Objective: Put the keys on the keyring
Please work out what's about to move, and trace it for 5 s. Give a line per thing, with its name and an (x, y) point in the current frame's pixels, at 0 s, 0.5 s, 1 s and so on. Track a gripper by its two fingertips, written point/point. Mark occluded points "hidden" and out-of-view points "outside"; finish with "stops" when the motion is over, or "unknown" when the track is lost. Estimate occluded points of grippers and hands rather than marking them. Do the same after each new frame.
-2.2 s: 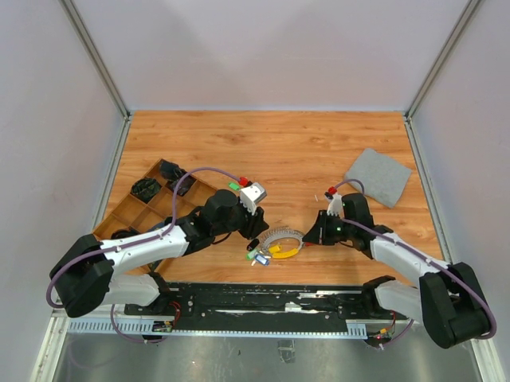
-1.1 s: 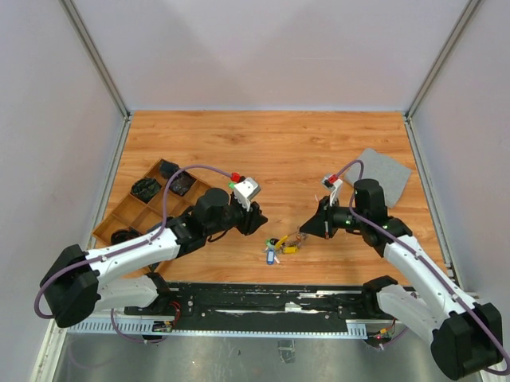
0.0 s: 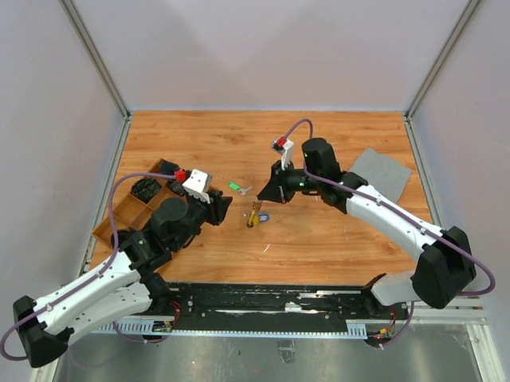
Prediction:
large keyring with yellow sleeve and tagged keys: (256, 214) (261, 249) (266, 252) stops
robot's left gripper: (222, 192)/(231, 196) (218, 193)/(227, 196) (233, 199)/(242, 204) (249, 226)/(255, 231) (264, 250)/(268, 255) (266, 254)/(270, 259) stops
robot's right gripper: (259, 196)/(259, 196) (287, 243)/(288, 242) (305, 247)/(313, 244) (297, 252)/(300, 251) (301, 254)/(302, 254) (296, 250)/(297, 250) (289, 245)/(293, 246) (291, 242)/(296, 242) (289, 248)/(294, 248) stops

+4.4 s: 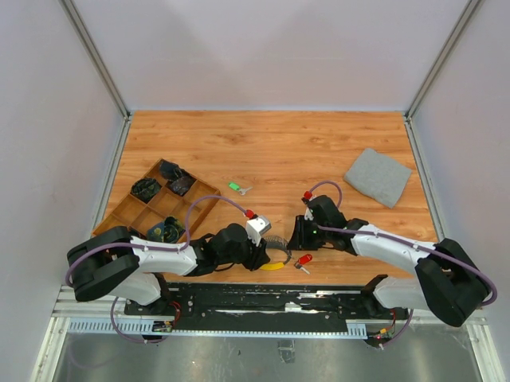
large keyring with yellow sleeve and tagged keys: (270, 253) (270, 252) (269, 251) (267, 248) (270, 250) (272, 251) (272, 251) (271, 250) (271, 249) (279, 238) (289, 236)
key with red tag: (304, 262) (304, 262) (302, 259) (295, 252) (280, 248) (281, 251) (281, 251) (281, 250) (280, 249) hidden (283, 234)
robot's left gripper: (266, 255)/(270, 259) (266, 255)/(270, 259) (266, 255)/(270, 259) (267, 236)/(272, 242) (256, 219)/(263, 226) (253, 210)/(261, 219) (255, 215)/(263, 223) (257, 216)/(264, 225) (257, 216)/(264, 225) (256, 215)/(263, 223) (252, 208)/(260, 217)
robot's right gripper: (288, 248)/(292, 248) (290, 248)/(291, 248) (290, 247)/(291, 247) (286, 239)/(287, 238) (282, 227)/(282, 227) (301, 226)/(306, 225) (298, 242)/(304, 243) (294, 248)/(300, 248) (294, 245)/(295, 245) (294, 225)/(294, 225) (296, 212)/(296, 212)

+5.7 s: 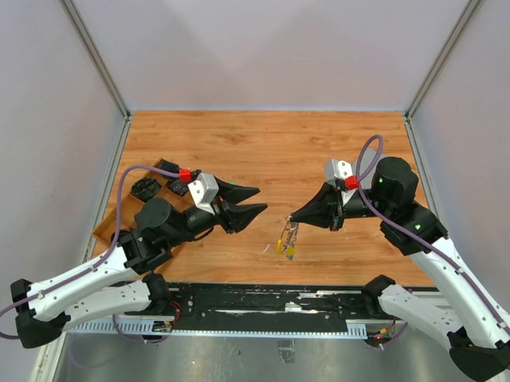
large keyring with yellow sleeve and tagged keys: (288, 238) (282, 239) (283, 240) (288, 236) (287, 236) (286, 232) (284, 227) (283, 224) (281, 224) (283, 221) (289, 223)
key with red tag: (289, 234) (289, 234) (291, 233) (290, 242) (291, 236) (290, 231) (287, 226) (286, 222) (288, 219) (288, 219) (291, 222)
robot's left gripper: (259, 190)/(267, 203) (278, 204)/(281, 218) (285, 212)/(286, 222) (288, 213)/(289, 221) (290, 219)/(290, 219) (289, 213)/(289, 213) (287, 206)/(287, 206) stops
robot's right gripper: (291, 218)/(291, 217) (291, 218)/(291, 218) (291, 220)/(291, 219) (291, 220)/(291, 219) (292, 219)/(292, 219) (302, 218)/(304, 205) (298, 215)/(302, 204) (294, 212)/(297, 206) (291, 207)/(291, 205) (292, 210)/(292, 209) (295, 215)/(295, 215)

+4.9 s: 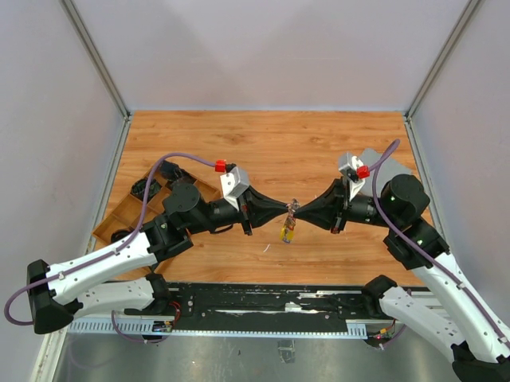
large keyring with yellow sleeve and tagged keys: (290, 221) (285, 229) (284, 233) (287, 232) (283, 239) (283, 236) (288, 232) (287, 229) (281, 231) (280, 234) (278, 236)
key with red tag: (291, 222) (292, 223) (293, 228) (290, 232) (293, 239) (292, 237) (292, 236) (291, 229) (287, 231) (284, 235) (283, 239)
robot's left gripper: (287, 207)/(287, 207) (288, 207)/(288, 207) (288, 212)/(288, 212) (288, 215)/(288, 215) (288, 219)/(288, 219) (288, 220)/(288, 220) (276, 207)/(277, 214) (274, 201)/(276, 215) (268, 195)/(270, 215) (271, 203)/(272, 217) (277, 205)/(277, 217)
robot's right gripper: (294, 214)/(294, 213) (295, 225)/(295, 217) (305, 218)/(307, 206) (295, 225)/(296, 212) (294, 223)/(294, 213) (290, 221)/(290, 220) (287, 213)/(287, 213) (289, 202)/(289, 202) (287, 214)/(287, 213) (283, 215)/(283, 214) (281, 217)/(281, 216)

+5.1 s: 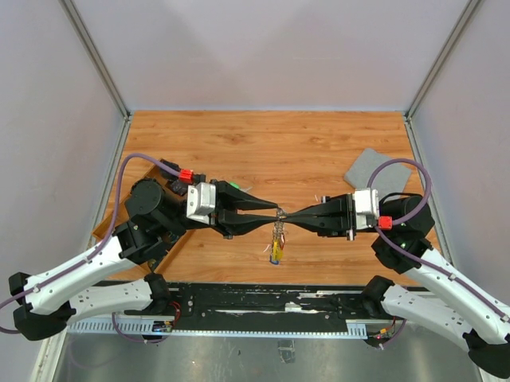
large keyring with yellow sleeve and tagged keys: (278, 236) (279, 235) (278, 227) (276, 229) (274, 228) (278, 232) (274, 231) (274, 227) (280, 226) (277, 223) (275, 221)
key with red tag: (283, 240) (285, 238) (285, 233) (285, 224) (281, 228) (284, 232) (283, 231) (285, 226) (286, 225) (283, 226) (280, 227)
robot's left gripper: (277, 206)/(278, 217) (280, 214)/(280, 214) (279, 211)/(279, 211) (279, 208)/(279, 208) (277, 211)/(277, 211) (277, 213)/(277, 213) (277, 214)/(277, 214) (260, 196)/(263, 207) (261, 192)/(264, 206) (265, 193)/(267, 209) (269, 193)/(272, 208)
robot's right gripper: (281, 217)/(281, 216) (281, 216)/(281, 215) (296, 224)/(297, 210) (292, 218)/(294, 204) (285, 217)/(286, 206) (280, 215)/(281, 209) (278, 213)/(278, 213) (280, 211)/(280, 210) (285, 203)/(285, 203) (279, 203)/(279, 203) (278, 205)/(278, 205)

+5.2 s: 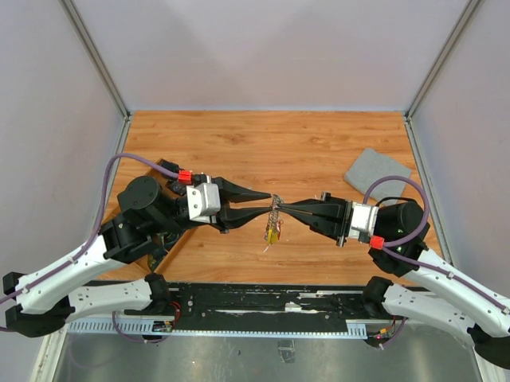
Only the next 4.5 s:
large keyring with yellow sleeve and tagged keys: (273, 220) (275, 226) (274, 225) (272, 224) (262, 218) (244, 204) (224, 192) (219, 196) (216, 198) (221, 193)
key with red tag: (278, 227) (281, 227) (276, 228) (274, 225) (269, 216) (252, 203) (229, 187) (223, 187) stops
robot's left gripper: (271, 196)/(273, 207) (274, 201)/(274, 205) (274, 203)/(274, 204) (273, 204)/(273, 204) (261, 198)/(261, 198) (239, 186)/(239, 186) (216, 169)/(216, 169) (209, 168)/(209, 168) stops
robot's right gripper: (277, 207)/(277, 206) (277, 205)/(278, 204) (275, 205)/(275, 205) (280, 209)/(284, 191) (303, 156)/(321, 141) (289, 160)/(306, 156) (248, 180)/(261, 175) (230, 190)/(238, 184) (236, 194)/(241, 190) (238, 191)/(240, 190)

